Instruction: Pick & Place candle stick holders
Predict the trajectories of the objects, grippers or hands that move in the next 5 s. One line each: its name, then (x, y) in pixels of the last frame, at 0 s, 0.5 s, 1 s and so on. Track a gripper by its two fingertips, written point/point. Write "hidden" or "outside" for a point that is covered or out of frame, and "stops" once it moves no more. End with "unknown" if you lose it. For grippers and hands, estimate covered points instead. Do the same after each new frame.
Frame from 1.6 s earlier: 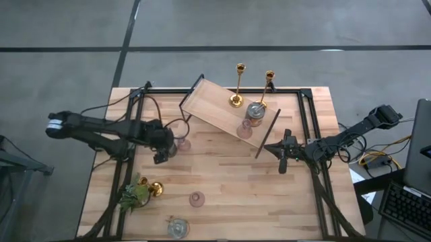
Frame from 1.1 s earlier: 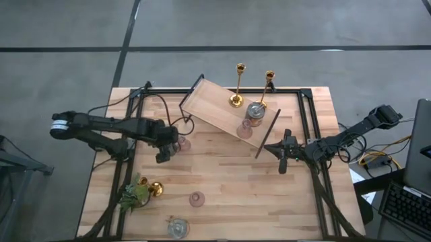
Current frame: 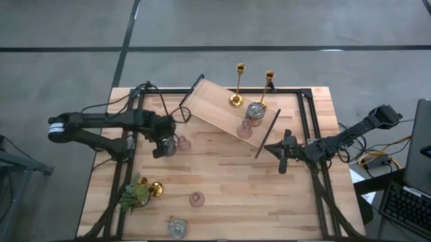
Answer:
lidded glass candle jar: (169, 149) (169, 149) (169, 149) (169, 151) (170, 152) (170, 152) (170, 153) (170, 155) stops
robot's left gripper: (166, 134)/(168, 149) (168, 134)/(170, 149) (168, 136)/(171, 150) (167, 137)/(169, 151) (169, 139)/(171, 153) (168, 140)/(172, 153) (168, 140)/(172, 153) (169, 142)/(171, 155) (171, 144)/(172, 159) stops

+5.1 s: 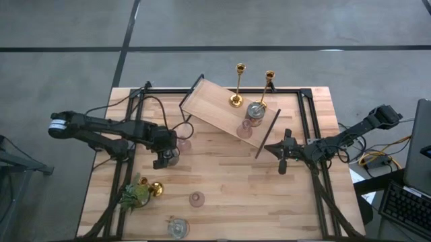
lidded glass candle jar: (171, 157) (171, 157) (171, 157) (171, 157) (172, 154) (180, 136) (209, 116) (221, 113) (223, 112) stops
robot's left gripper: (170, 145)/(171, 161) (170, 146)/(171, 162) (172, 146)/(173, 162) (171, 147)/(173, 161) (172, 143)/(174, 158) (177, 123)/(180, 139) (206, 103)/(208, 119) (222, 101)/(225, 116) (224, 100)/(226, 117) (225, 100)/(226, 117) (229, 97)/(231, 115)

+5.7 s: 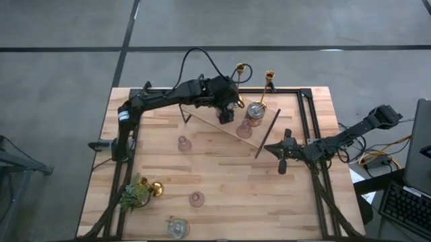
lidded glass candle jar: (224, 109) (224, 108) (224, 108) (224, 108) (226, 108) (229, 108) (232, 109) stops
robot's left gripper: (228, 91)/(233, 108) (230, 92)/(233, 109) (215, 87)/(216, 106) (212, 90)/(213, 107) (214, 92)/(217, 109) (220, 95)/(223, 112) (225, 104)/(226, 121) (222, 105)/(223, 122) (210, 112)/(209, 129) (190, 134)/(187, 151) (187, 154)/(181, 173)

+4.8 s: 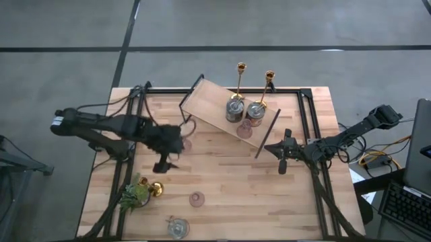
lidded glass candle jar with tag: (178, 229) (178, 229) (178, 229) (178, 229) (178, 229) (178, 229) (178, 229) (178, 229) (179, 226) (180, 223) (181, 219)
robot's left gripper: (185, 148)/(180, 166) (189, 172)/(182, 192) (190, 190)/(183, 209) (189, 199)/(179, 217) (186, 208)/(174, 227) (186, 211)/(175, 231) (181, 219)/(169, 238) (185, 224)/outside (185, 224)/outside (189, 216)/(180, 236) (190, 213)/(182, 233)

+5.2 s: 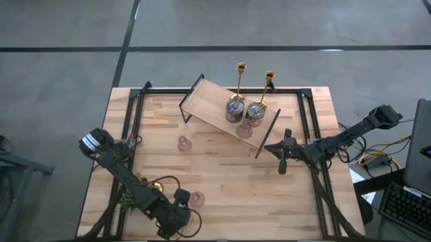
robot's left gripper: (190, 212)/(181, 231) (191, 212)/(182, 231) (192, 212)/(182, 230) (193, 213)/(186, 234) (192, 210)/(185, 230) (192, 209)/(186, 230) (191, 208)/(184, 228) (191, 208)/(185, 228) (191, 209)/(186, 226) (190, 206)/(186, 223) (189, 201)/(186, 219)

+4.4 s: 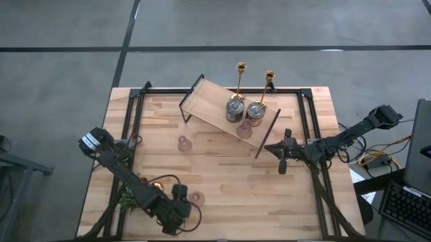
lidded glass candle jar with tag: hidden hidden hidden hidden (193, 116) (202, 108) (211, 99) stops
robot's left gripper: (190, 206)/(186, 224) (190, 203)/(186, 221) (187, 177)/(187, 194) (191, 137)/(197, 152) (193, 96)/(203, 104) (205, 84)/(216, 93) (211, 88)/(222, 96) (214, 87)/(225, 96) (215, 82)/(226, 93) (195, 98)/(202, 114) (169, 142)/(172, 162)

